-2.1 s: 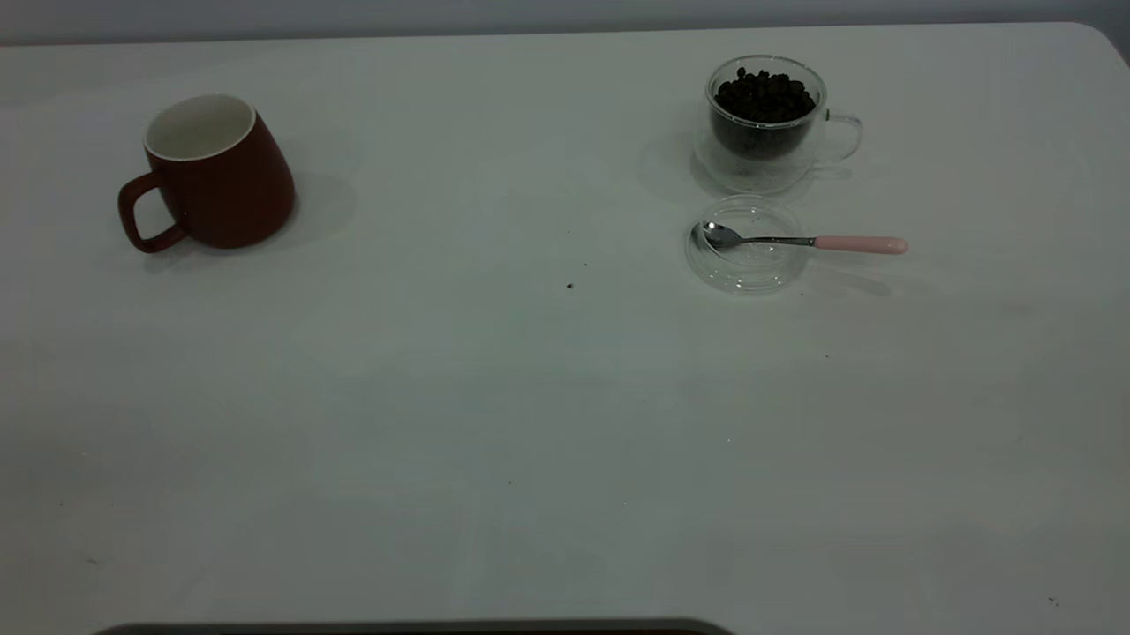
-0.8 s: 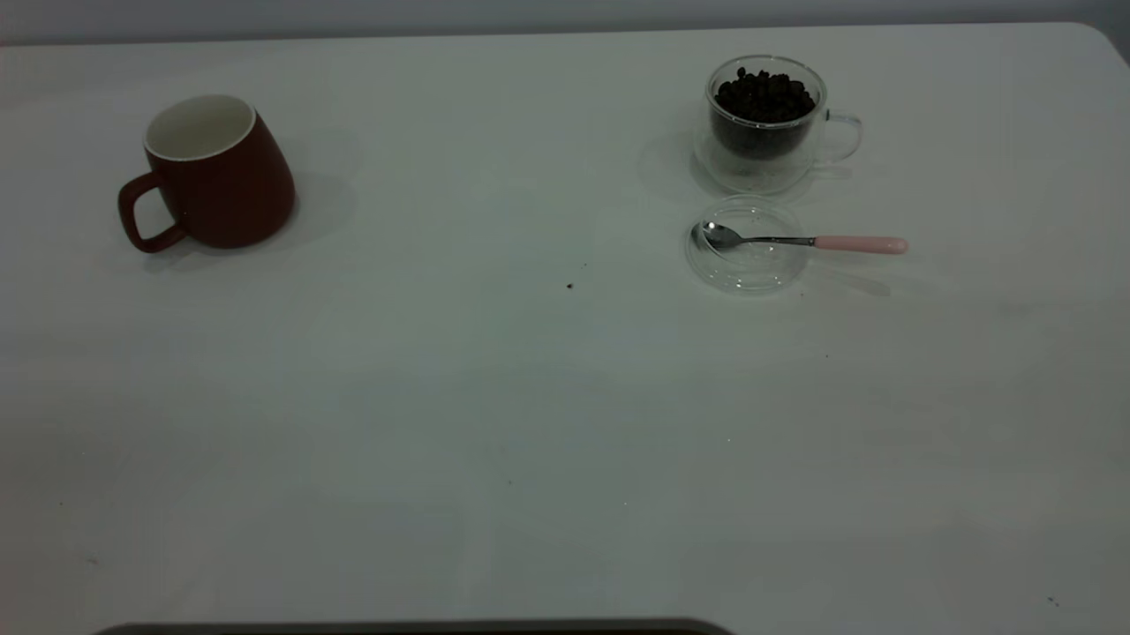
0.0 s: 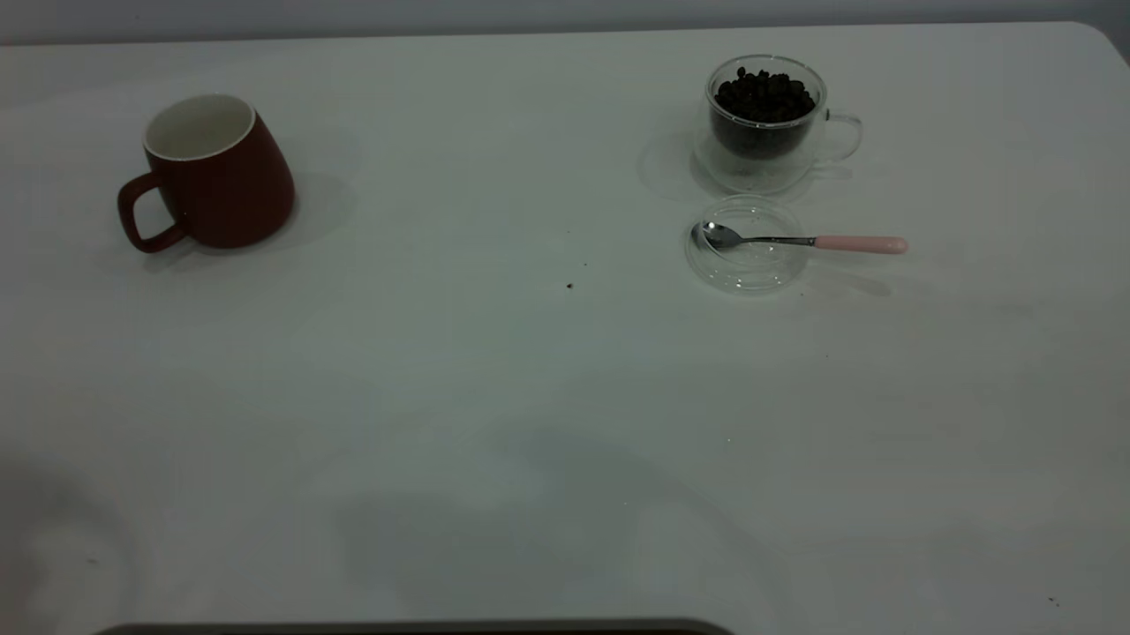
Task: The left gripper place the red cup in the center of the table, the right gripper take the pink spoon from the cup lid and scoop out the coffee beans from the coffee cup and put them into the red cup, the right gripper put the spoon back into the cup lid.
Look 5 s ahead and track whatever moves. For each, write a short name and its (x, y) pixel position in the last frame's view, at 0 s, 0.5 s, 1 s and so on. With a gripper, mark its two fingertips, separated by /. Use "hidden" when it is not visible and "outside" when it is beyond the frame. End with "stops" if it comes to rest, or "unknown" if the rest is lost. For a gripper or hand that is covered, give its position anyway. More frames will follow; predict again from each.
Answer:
red cup: (212, 173) (212, 173) (214, 171) (215, 169) (217, 168) (278, 161) (338, 154) (362, 152) (362, 152) (384, 153) (420, 155)
robot's left gripper: outside outside outside (73, 105)/(98, 169) (119, 97)/(134, 164) (189, 89)/(200, 158) (341, 96)/(342, 168) (366, 44)/(374, 120) (219, 38)/(225, 112) (270, 117)/(271, 186) (353, 107)/(349, 178)

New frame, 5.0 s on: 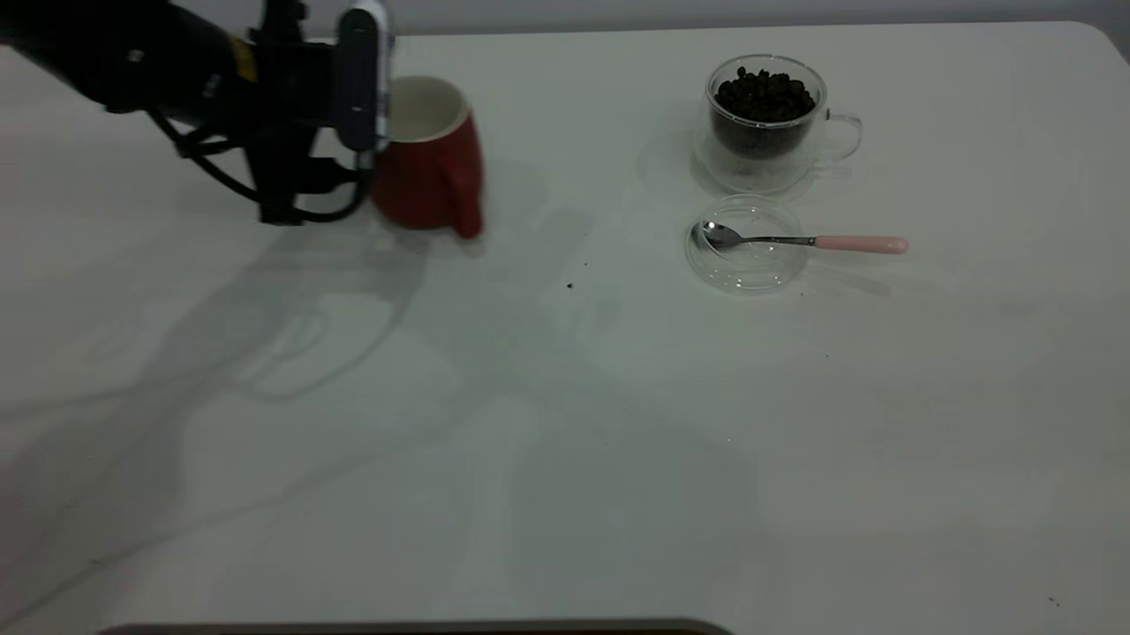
red cup: (420, 155) (453, 162) (486, 169) (512, 175) stops
robot's left gripper: (353, 107)/(349, 178) (430, 116)/(430, 188) outside outside outside outside outside outside stops

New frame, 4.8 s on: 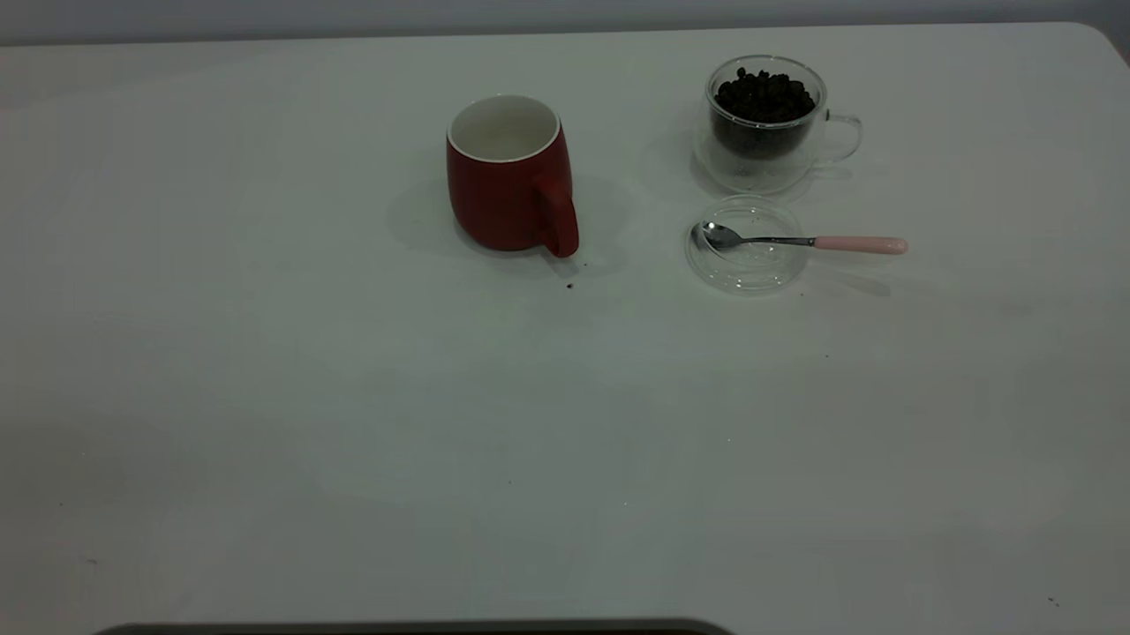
pink-handled spoon: (803, 240) (803, 240) (803, 240) (803, 240) (803, 240) (802, 239) (800, 237) (796, 235) (790, 231) (800, 199) (821, 124)
robot's right gripper: outside outside (997, 30)/(1090, 85) (962, 87)/(1019, 168) (918, 194)/(965, 273) (869, 221)/(902, 295) (861, 203)/(889, 267) (847, 204)/(870, 254) (853, 233)/(859, 247) (860, 237)/(865, 248) (906, 121)/(910, 133)

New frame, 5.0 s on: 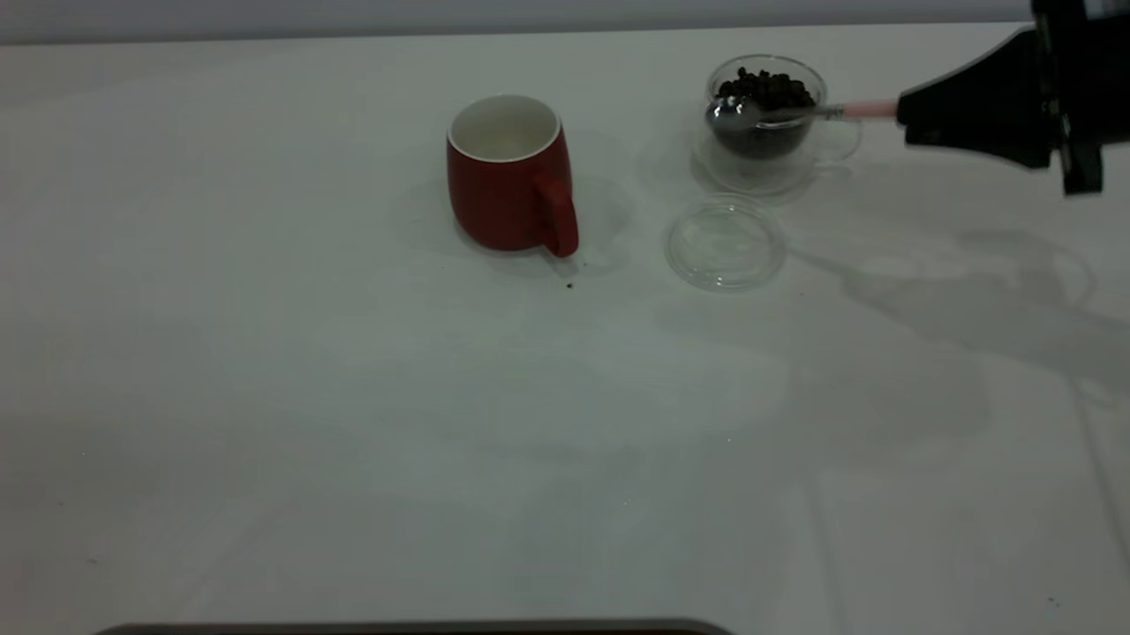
pink-handled spoon: (825, 111) (874, 48) (872, 79) (864, 85) (862, 86) (846, 90) (862, 69) (821, 86) (669, 98) (621, 112) (625, 100)
spoonful of coffee beans: (763, 97) (763, 97) (763, 97) (763, 97) (763, 97) (753, 92) (765, 65) (725, 81) (574, 94) (526, 110) hidden
robot's right gripper: (909, 111)/(914, 123) (942, 43)/(948, 52) (932, 79)/(938, 88) (922, 81)/(928, 91) (922, 82)/(928, 93) (908, 89)/(911, 101) (934, 76)/(935, 90) (889, 93)/(890, 107) (733, 98)/(735, 112) (690, 118)/(693, 129) (695, 112)/(700, 115)

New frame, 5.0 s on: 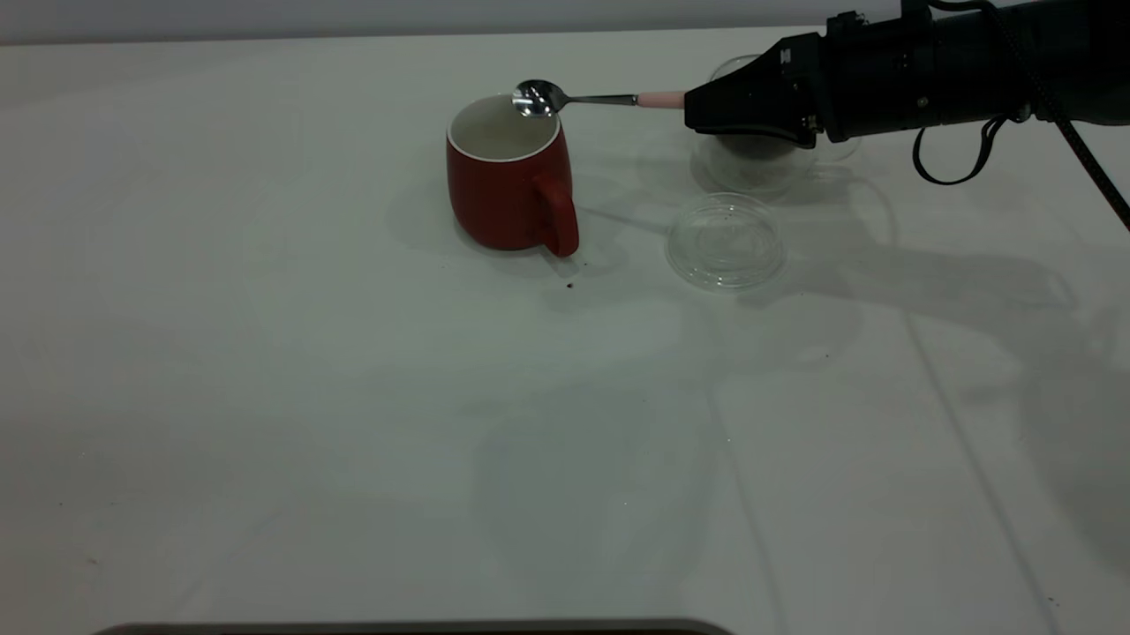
pink-handled spoon: (625, 99) (701, 77) (844, 185) (826, 231) (800, 237) (781, 238) (773, 240) stops
robot's right gripper: (694, 110)/(699, 114) (788, 88)/(791, 100) (922, 194)/(925, 209) (897, 243)/(899, 256) (862, 244)/(864, 257) (844, 247)/(847, 259) (834, 249)/(837, 261) (833, 245)/(838, 265) (831, 237)/(840, 271) (829, 224)/(842, 284) (910, 222)/(922, 285)

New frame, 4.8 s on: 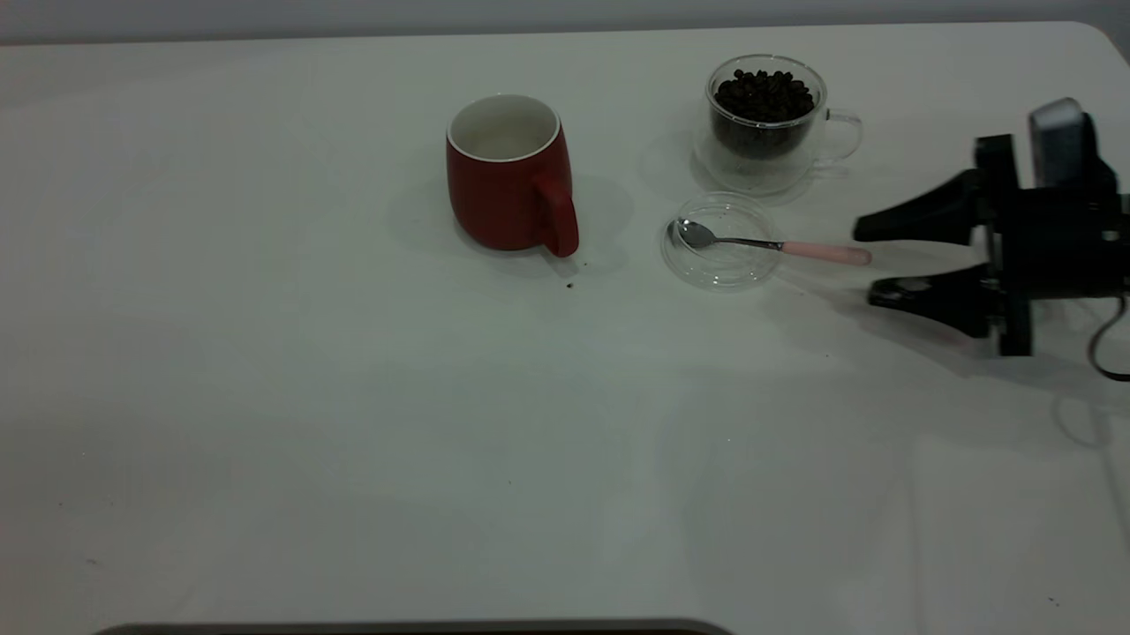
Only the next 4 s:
robot's right gripper: (862, 232)/(875, 294) (983, 188)/(1000, 255) outside outside outside outside outside outside outside

